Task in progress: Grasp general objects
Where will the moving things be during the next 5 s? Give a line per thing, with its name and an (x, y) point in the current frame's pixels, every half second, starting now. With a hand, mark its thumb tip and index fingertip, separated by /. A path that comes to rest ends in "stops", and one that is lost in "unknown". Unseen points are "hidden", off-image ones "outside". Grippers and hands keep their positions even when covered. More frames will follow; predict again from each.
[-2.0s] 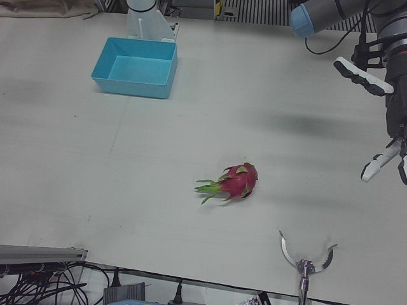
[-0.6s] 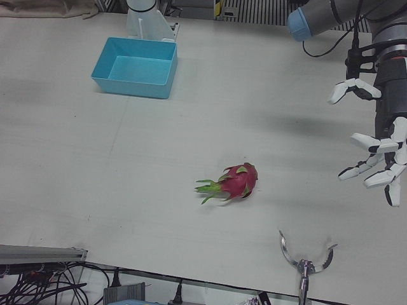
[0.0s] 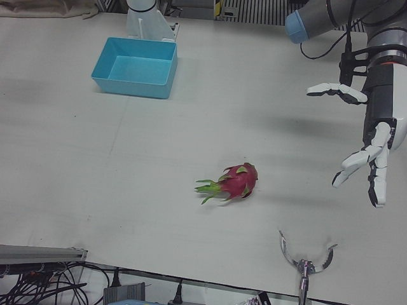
five-fingered robot hand: (308, 92)/(335, 184) (282, 74)/(309, 165) (261, 73)/(285, 161) (246, 98)/(267, 180) (232, 120)/(250, 195) (223, 127)/(238, 197) (214, 135)/(227, 199) (214, 143)/(227, 205) (212, 149)/(225, 209) (209, 150)/(221, 211) (209, 153)/(221, 212)

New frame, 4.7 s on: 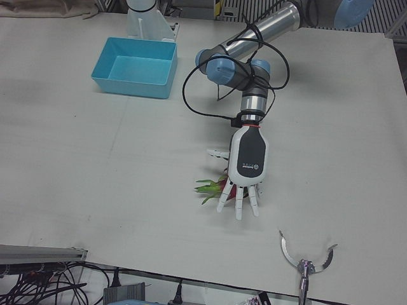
five-fingered robot hand: (208, 151)/(219, 211) (211, 155)/(222, 213) (211, 156)/(222, 213) (209, 155)/(220, 211) (207, 154)/(217, 208) (208, 154)/(220, 208) (209, 155)/(223, 208) (210, 156)/(226, 207) (210, 156)/(224, 206) (210, 156)/(223, 204) (213, 160)/(229, 195)

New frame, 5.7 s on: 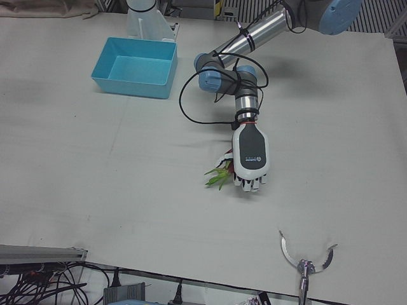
red dragon fruit with green leaves: (237, 168) (238, 166) (239, 164) (240, 162) (241, 162) stops
five-fingered robot hand: (217, 166)/(237, 182) (216, 163)/(235, 176) (215, 160)/(232, 171) (210, 154)/(228, 169) (190, 137)/(216, 184) (205, 135)/(234, 183) (220, 134)/(253, 182) (222, 134)/(257, 179) (224, 133)/(260, 175) (216, 136)/(251, 179) (212, 138)/(247, 181)

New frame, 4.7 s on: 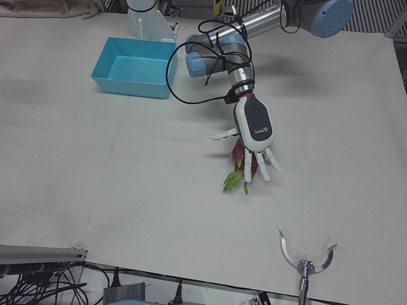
red dragon fruit with green leaves: (244, 161) (244, 162) (244, 162) (243, 162) (242, 162) (243, 162) (243, 162) (242, 161) (240, 158) (237, 155) (229, 147)
five-fingered robot hand: (212, 137)/(247, 180) (212, 138)/(247, 181) (212, 139)/(246, 182) (209, 137)/(242, 179) (208, 136)/(239, 176) (210, 138)/(242, 177) (212, 140)/(244, 178) (216, 142)/(245, 176) (223, 146)/(242, 169) (231, 150)/(240, 162) (223, 142)/(230, 156)

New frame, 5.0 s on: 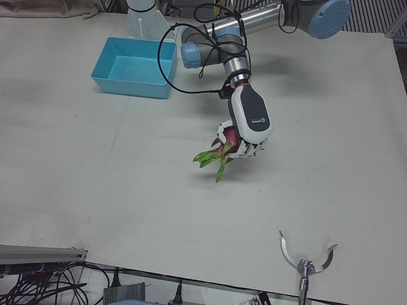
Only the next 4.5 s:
red dragon fruit with green leaves: (229, 147) (200, 142) (171, 137) (140, 122) (104, 68) (94, 34) (89, 10) hidden hidden hidden
five-fingered robot hand: (223, 142)/(230, 156) (194, 133)/(197, 152) (166, 125)/(164, 148) (135, 105)/(130, 133) (105, 42)/(94, 79) (100, 12)/(80, 42) (97, 0)/(72, 13) outside outside outside

